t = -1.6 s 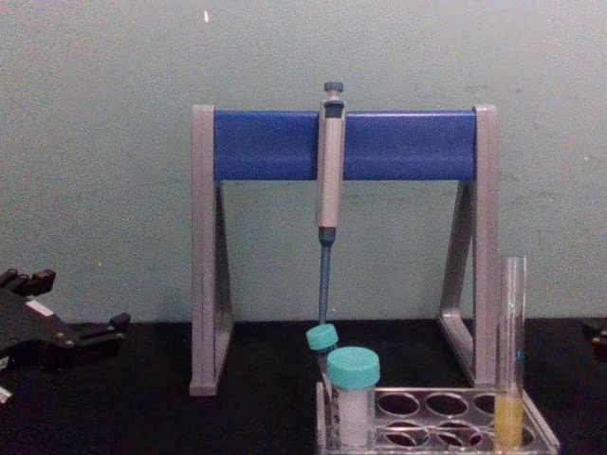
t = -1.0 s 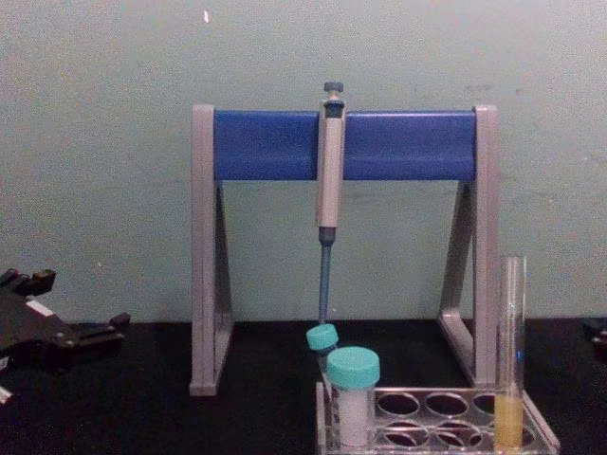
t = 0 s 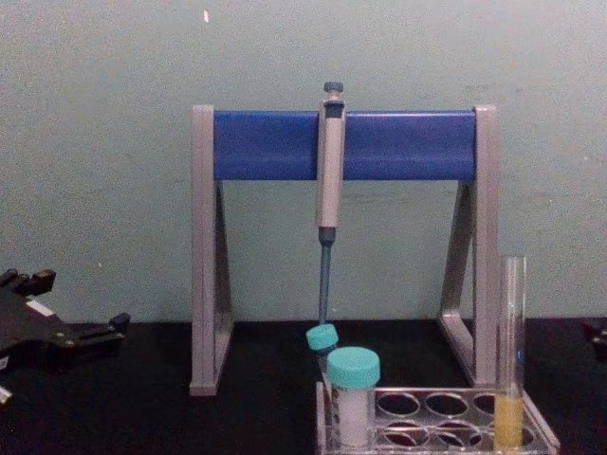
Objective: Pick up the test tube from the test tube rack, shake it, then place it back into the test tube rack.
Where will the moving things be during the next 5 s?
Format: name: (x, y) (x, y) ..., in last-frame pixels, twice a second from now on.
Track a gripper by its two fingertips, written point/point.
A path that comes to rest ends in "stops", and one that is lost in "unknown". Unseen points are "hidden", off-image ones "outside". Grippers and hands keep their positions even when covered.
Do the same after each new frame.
robot's right gripper: (588, 325)/outside (595, 319)/outside (602, 309)/outside outside (567, 346)/outside (523, 315)/(563, 290) (511, 311)/(541, 300) (505, 319)/(531, 306) (495, 324)/(519, 311) (489, 317)/(513, 304) (485, 320)/(509, 306)

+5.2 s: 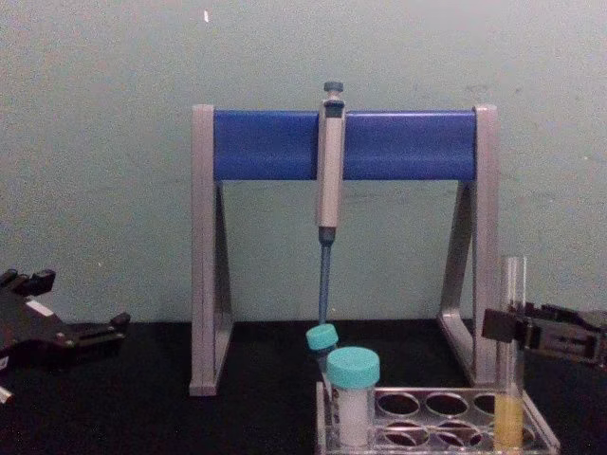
glass test tube with yellow liquid: (510, 362) (510, 362) (511, 361) (513, 359) (514, 359) (514, 348) (513, 337) (503, 307) (491, 273) (479, 239) (459, 235)
robot's right gripper: (486, 320)/(509, 306) (487, 317)/(505, 306) (496, 314)/(502, 310) (497, 314)/(502, 311) (497, 314)/(502, 310) (494, 309)/(500, 304) (497, 283)/(503, 279) (497, 235)/(503, 232) (486, 195)/(495, 192) (467, 175)/(476, 172) (444, 165)/(453, 162)

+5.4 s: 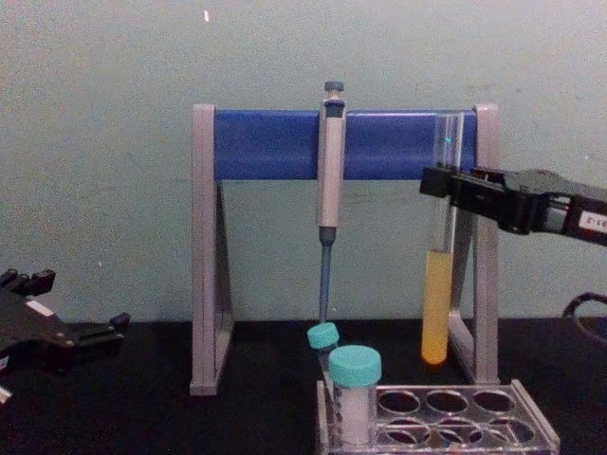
glass test tube with yellow liquid: (442, 238) (485, 262) (489, 244) (458, 235) (454, 238) (485, 249) (475, 244) (447, 235) (463, 248) (485, 244) (480, 226)
robot's right gripper: (427, 177)/(435, 173) (468, 196)/(476, 192) (479, 181)/(487, 177) (443, 171)/(451, 168) (428, 175)/(435, 171) (475, 196)/(482, 191) (464, 180)/(472, 176) (424, 167)/(432, 162) (442, 177)/(448, 173) (473, 183)/(480, 178) (460, 159)/(468, 155)

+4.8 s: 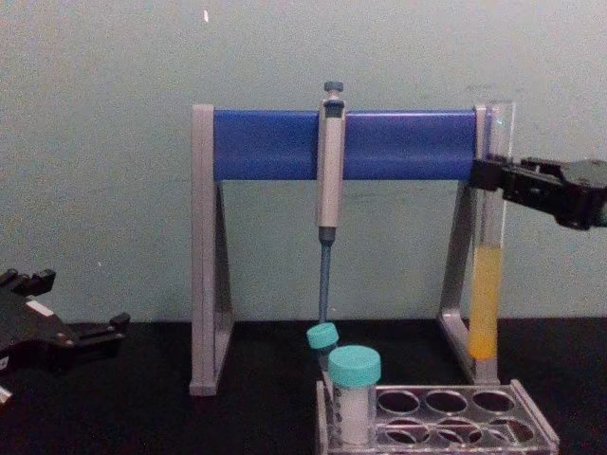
glass test tube with yellow liquid: (491, 230) (464, 220) (458, 219) (467, 216) (486, 233) (507, 256) (515, 276) (514, 297) (513, 321) (511, 339) (509, 352)
robot's right gripper: (475, 168)/(483, 164) (448, 158)/(456, 153) (443, 156)/(450, 152) (452, 150)/(459, 146) (477, 164)/(483, 158) (494, 192)/(499, 185) (501, 211)/(506, 204) (499, 233)/(505, 226) (496, 256)/(501, 248) (491, 284)/(496, 275) (490, 303)/(495, 294)

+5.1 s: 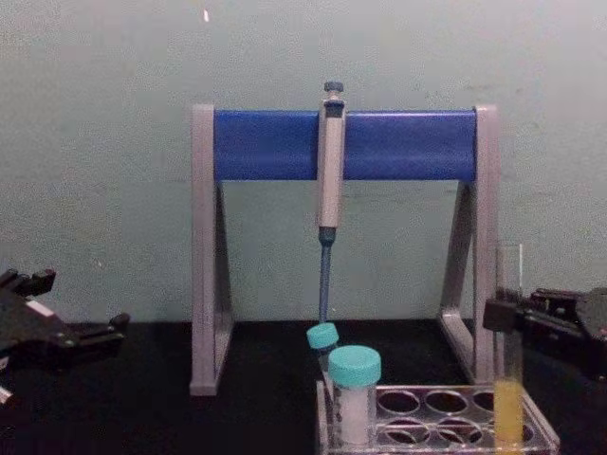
robot's right gripper: (488, 308)/(494, 298) (485, 319)/(490, 310) (486, 319)/(491, 309) (485, 318)/(491, 308) (476, 327)/(493, 299) (475, 335)/(498, 294) (475, 335)/(498, 294) (480, 296)/(510, 258) (544, 160)/(595, 142) (603, 215)/outside (604, 301)/outside

